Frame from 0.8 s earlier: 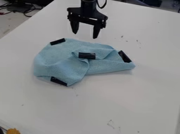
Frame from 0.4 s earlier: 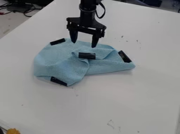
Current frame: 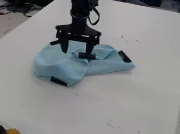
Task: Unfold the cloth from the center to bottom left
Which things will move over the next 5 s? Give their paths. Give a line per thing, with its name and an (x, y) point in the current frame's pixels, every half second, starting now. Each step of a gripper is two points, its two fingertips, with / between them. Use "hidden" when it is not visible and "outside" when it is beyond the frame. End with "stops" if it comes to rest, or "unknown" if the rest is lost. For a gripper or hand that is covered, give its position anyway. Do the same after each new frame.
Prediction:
light blue cloth with black tape: (78, 60) (78, 60) (78, 60) (78, 60) (78, 60) (78, 60) (78, 60) (74, 62) (71, 64) (64, 69) (58, 73)
black robot gripper: (65, 53)/(88, 56) (56, 88)/(81, 86) (57, 90)/(81, 87) (60, 85)/(82, 83) (65, 84)/(77, 83) (67, 82)/(70, 81) (55, 75)/(58, 74) (36, 81)/(40, 81) (26, 88)/(29, 89) (16, 99)/(19, 101) (6, 108)/(15, 111)

